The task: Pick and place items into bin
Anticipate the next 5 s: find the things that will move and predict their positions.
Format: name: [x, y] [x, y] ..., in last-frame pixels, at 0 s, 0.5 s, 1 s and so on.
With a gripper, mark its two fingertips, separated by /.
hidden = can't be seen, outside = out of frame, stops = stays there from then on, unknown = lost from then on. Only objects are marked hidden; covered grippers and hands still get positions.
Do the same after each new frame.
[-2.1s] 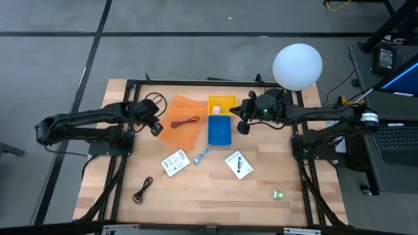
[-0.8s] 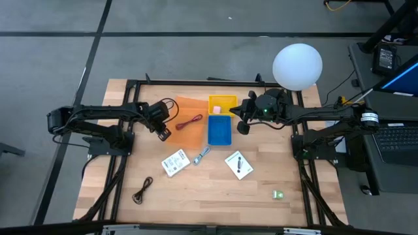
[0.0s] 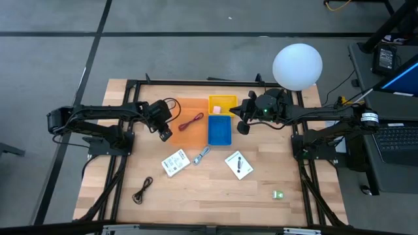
robot's left gripper: [170, 131]/[170, 131] [168, 130]/[168, 130] [169, 121]/[169, 121] [179, 131]/[179, 131] [180, 139]/[180, 139] [179, 146]/[179, 146] [171, 161]/[171, 161] [166, 169]/[166, 169] [163, 166]/[163, 166] [164, 162]/[164, 162] [163, 163]/[163, 163]
robot's right gripper: [230, 110]/[230, 110] [230, 110]/[230, 110] [230, 110]/[230, 110] [227, 119]/[227, 118] [226, 122]/[226, 122] [216, 132]/[216, 132] [201, 153]/[201, 153] [195, 157]/[195, 157] [191, 159]/[191, 158] stops

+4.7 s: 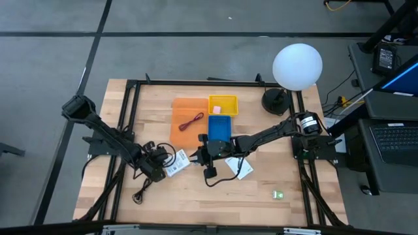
robot's right gripper: [190, 161]/[190, 158] [191, 166]/[190, 163] [192, 169]/[191, 166] [192, 169]/[191, 166] [192, 169]/[191, 166] [193, 169]/[193, 166] [195, 176]/[194, 172] [191, 174]/[188, 165] [189, 171]/[187, 163] stops

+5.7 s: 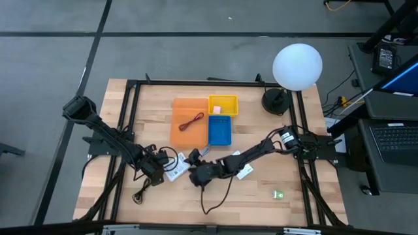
white flat box: [176, 166] [176, 166] [177, 166] [177, 166] [178, 166] [180, 164] [187, 159] [199, 147] [210, 136] [216, 130] [218, 128]
robot's left gripper: [163, 168]/[163, 168] [163, 167]/[163, 167] [163, 167]/[163, 167] [165, 170]/[165, 170] [165, 170]/[165, 170] [166, 170]/[166, 170] [170, 161]/[170, 161] [174, 154]/[174, 154] stops
robot's right gripper: [189, 167]/[186, 160] [190, 166]/[186, 160] [186, 165]/[182, 160] [184, 163]/[183, 162] [184, 161]/[184, 161] [187, 161]/[187, 161] [196, 157]/[196, 156] [213, 140]/[214, 140] [219, 137]/[220, 136] [228, 130]/[229, 129] [226, 131]/[227, 130]

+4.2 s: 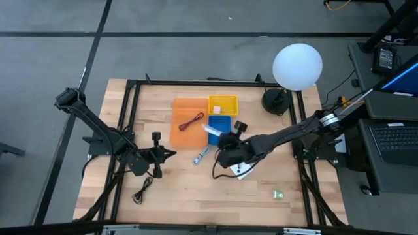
robot's right gripper: [222, 135]/[223, 134] [229, 130]/[229, 129] [226, 132]/[226, 132] [221, 134]/[222, 134] [221, 133]/[221, 133] [222, 136]/[223, 136] [219, 138]/[220, 138] [217, 136]/[219, 136] [216, 136]/[220, 136] [219, 133]/[223, 132] [219, 132]/[222, 130]

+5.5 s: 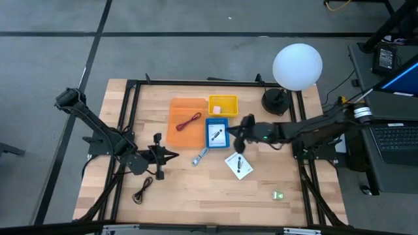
robot's left gripper: [179, 155]/[179, 155] [180, 152]/[180, 152] [184, 141]/[184, 141] [185, 134]/[185, 134] [188, 129]/[188, 130] [190, 132]/[190, 132] [190, 134]/[190, 134] stops
robot's right gripper: [227, 130]/[227, 130] [240, 145]/[240, 145] [255, 154]/[255, 154] [268, 169]/[268, 169] [277, 188]/[277, 188] [279, 197]/[280, 193] [280, 202]/[284, 193] [280, 200]/[284, 188] [277, 199]/[280, 188] [277, 198]/[278, 193] [273, 197]/[274, 192]

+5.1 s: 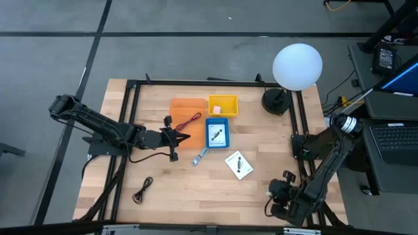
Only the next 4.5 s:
green and white eraser: [272, 194] [261, 175] [240, 157] [230, 130] [226, 108] [228, 101] [229, 99] hidden hidden hidden
robot's left gripper: [191, 136]/[191, 136] [189, 140]/[189, 140] [192, 135]/[192, 135] [190, 129]/[190, 130] [189, 128]/[189, 128] [188, 127]/[188, 127] [188, 126]/[188, 127] [188, 126]/[188, 126] [188, 126]/[188, 127] [189, 140]/[189, 140]
robot's right gripper: [271, 195]/[273, 190] [262, 178]/[264, 173] [238, 161]/[240, 156] [223, 132]/[226, 127] [225, 109]/[228, 105] [229, 104]/[231, 100] [225, 107]/[227, 103] [224, 110]/[228, 104] [224, 106]/[227, 101] [223, 118]/[223, 117]

